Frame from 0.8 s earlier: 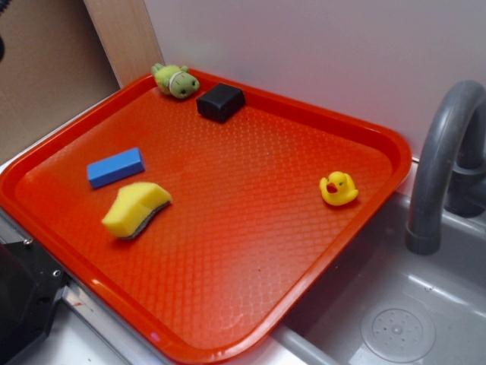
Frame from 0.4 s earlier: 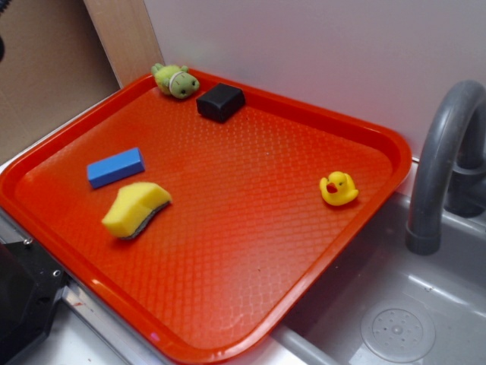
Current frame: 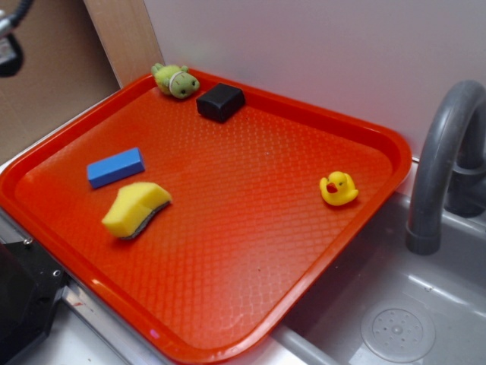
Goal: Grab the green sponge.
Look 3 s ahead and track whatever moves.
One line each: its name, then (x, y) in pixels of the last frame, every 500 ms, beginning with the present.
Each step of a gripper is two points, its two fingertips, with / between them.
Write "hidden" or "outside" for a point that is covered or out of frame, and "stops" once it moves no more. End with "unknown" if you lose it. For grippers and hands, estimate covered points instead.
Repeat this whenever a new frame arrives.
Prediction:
yellow sponge with dark green scouring pad: (137, 210) (137, 210) (137, 210) (133, 206) (126, 201) (113, 138) (102, 77)
robot's right gripper: outside/(14, 69) (58, 90)/(100, 104) (100, 169)/(140, 192) (110, 202)/(149, 228) (117, 208)/(147, 227) (117, 148)/(142, 160) (76, 64)/(101, 67)

